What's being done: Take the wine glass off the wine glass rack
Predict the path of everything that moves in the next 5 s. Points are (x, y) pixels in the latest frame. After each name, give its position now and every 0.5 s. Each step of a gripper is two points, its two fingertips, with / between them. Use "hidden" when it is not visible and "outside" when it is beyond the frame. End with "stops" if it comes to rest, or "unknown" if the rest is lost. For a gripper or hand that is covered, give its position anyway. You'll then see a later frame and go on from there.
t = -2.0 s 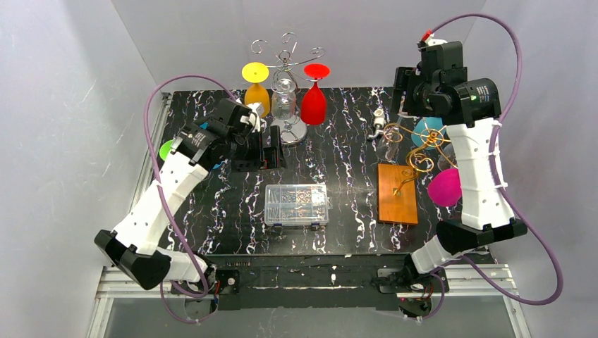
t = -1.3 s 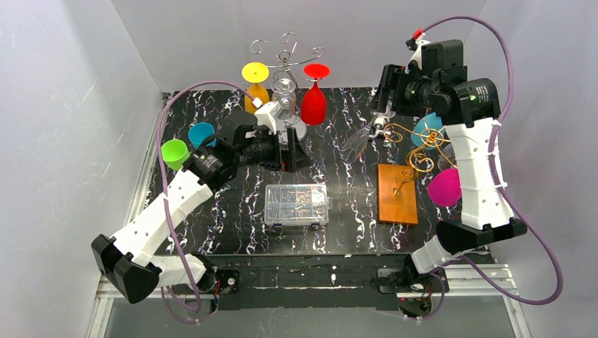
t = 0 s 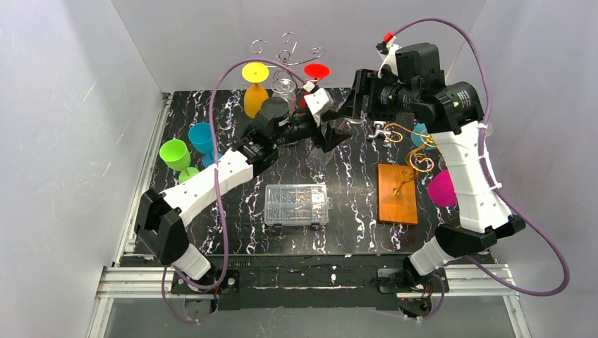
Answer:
clear champagne flute: (330, 146) (330, 145) (316, 144) (268, 148) (245, 156) (250, 165) (251, 164) (252, 159) (256, 153) (252, 153) (244, 164)
robot's left gripper: (342, 116)/(351, 133) (351, 124)/(352, 125) (329, 118)/(331, 119) (257, 117)/(258, 117) (243, 155)/(243, 153) (246, 162)/(245, 160) (247, 161)/(246, 159) (245, 163)/(245, 160) (240, 172)/(244, 149) (211, 166)/(228, 139) (158, 135)/(184, 109)
robot's right gripper: (340, 112)/(362, 113) (340, 110)/(363, 112) (345, 102)/(372, 103) (303, 126)/(330, 119) (270, 160)/(297, 144) (272, 162)/(291, 149) (261, 165)/(275, 156) (268, 159)/(268, 159) (266, 152)/(266, 151) (274, 145)/(274, 145) (250, 152)/(251, 152)

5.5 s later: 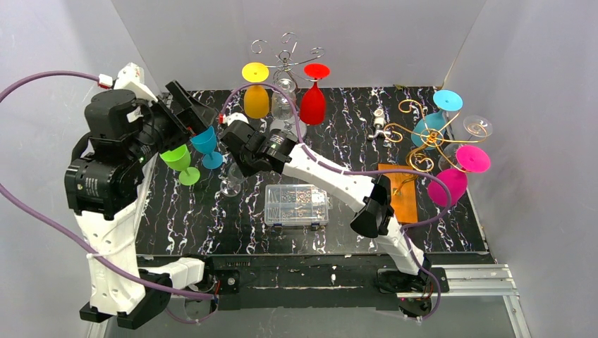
robot's left gripper: (184, 127)/(213, 110) (179, 154)/(208, 135) (182, 170)/(210, 152) (194, 182)/(221, 163) (207, 183)/(231, 164) (214, 185)/(233, 170) (218, 180)/(233, 168) (217, 179)/(230, 170) (216, 175)/(228, 166) (211, 163)/(225, 155) (205, 165)/(225, 153)
robot's right gripper: (246, 168)/(247, 168) (251, 167)/(252, 167) (252, 167)/(252, 167) (249, 168)/(251, 167) (247, 168)/(250, 166) (245, 168)/(248, 166) (241, 166)/(245, 164) (234, 164)/(242, 161) (232, 155)/(244, 150) (237, 145)/(253, 138) (257, 130)/(285, 121)

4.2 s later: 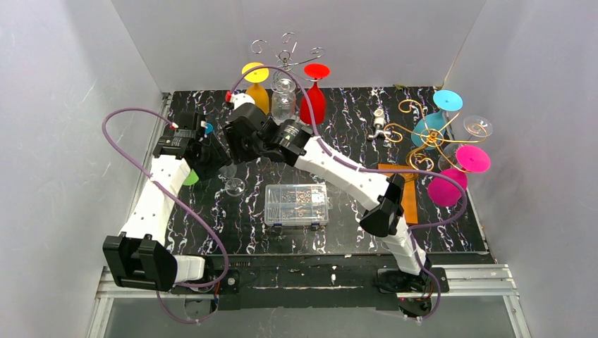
robot's left gripper: (216, 174)/(228, 165) (211, 164)/(224, 155) (204, 165)/(225, 153) (205, 151)/(235, 139) (250, 146)/(282, 145) (272, 152)/(301, 154) (276, 158)/(304, 161) stops
robot's right gripper: (232, 155)/(245, 149) (237, 144)/(254, 138) (259, 130)/(287, 120) (341, 99)/(379, 96) (418, 84)/(456, 90) (438, 85)/(473, 93) (433, 91)/(466, 98) (429, 99)/(462, 107) (432, 98)/(461, 105) (438, 89)/(467, 97) (442, 94)/(471, 101)

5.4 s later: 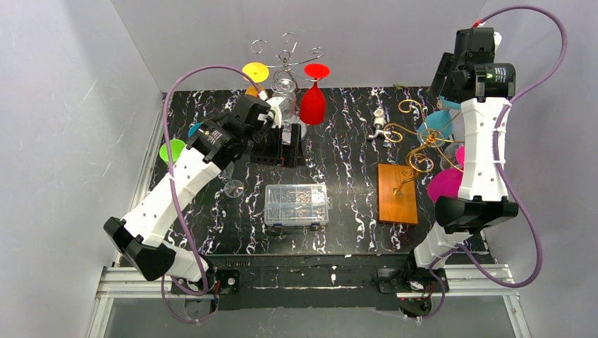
blue wine glass: (439, 119) (441, 118) (435, 123) (423, 122) (413, 118) (403, 113) (380, 108) (358, 105) (338, 107) (327, 107) (318, 104)
robot's left gripper: (278, 161)/(306, 164) (278, 161)/(306, 164) (278, 161)/(306, 164) (278, 161)/(306, 164) (278, 161)/(306, 164) (281, 160)/(309, 161) (288, 155)/(314, 152) (302, 150)/(322, 143) (305, 131)/(321, 125) (300, 120)/(310, 117) (301, 115)/(304, 114)
robot's right gripper: (442, 94)/(471, 102) (444, 97)/(473, 105) (439, 100)/(468, 109) (425, 99)/(453, 108) (414, 94)/(442, 102) (404, 82)/(431, 89) (380, 78)/(406, 84) (364, 76)/(387, 84) (352, 77)/(371, 88) (345, 75)/(361, 86) (339, 69)/(350, 82)

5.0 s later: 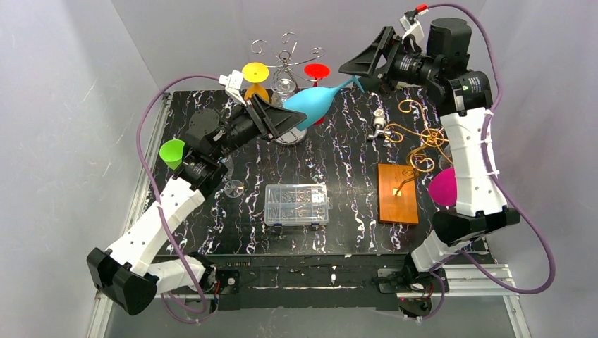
blue wine glass: (318, 104) (302, 111) (255, 129) (212, 161) (187, 193) (191, 192) (193, 190) (195, 188) stops
robot's left gripper: (301, 115)/(305, 114) (303, 115)/(303, 114) (291, 116)/(291, 116) (226, 144)/(228, 144) (183, 175)/(184, 174) (201, 194)/(202, 193) (203, 183)/(204, 182) (203, 181)/(204, 181) (199, 175)/(204, 172) (195, 168)/(201, 165) (179, 151)/(201, 138)
robot's right gripper: (340, 69)/(353, 82) (341, 69)/(351, 84) (352, 86)/(371, 98) (354, 91)/(378, 99) (333, 102)/(359, 106) (323, 106)/(348, 108) (324, 106)/(348, 107) (324, 106)/(349, 108) (324, 106)/(349, 108) (323, 107)/(348, 108) (333, 92)/(362, 93)

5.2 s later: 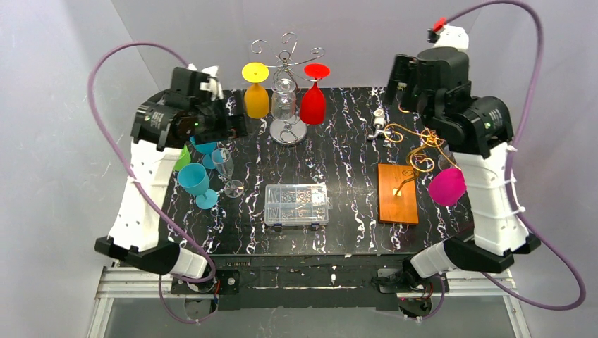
robot's left gripper: (220, 137)/(252, 131) (264, 147)/(294, 151) (272, 150)/(301, 155) (274, 160)/(301, 165) (276, 163)/(302, 169) (282, 167)/(308, 175) stops
robot's right gripper: (392, 88)/(429, 93) (439, 104)/(480, 114) (465, 114)/(502, 127) (462, 117)/(498, 131) (460, 114)/(494, 128) (462, 118)/(495, 132) (462, 120)/(493, 133) (464, 121)/(491, 133) (470, 115)/(498, 128) (473, 122)/(501, 134) (470, 125)/(497, 138)

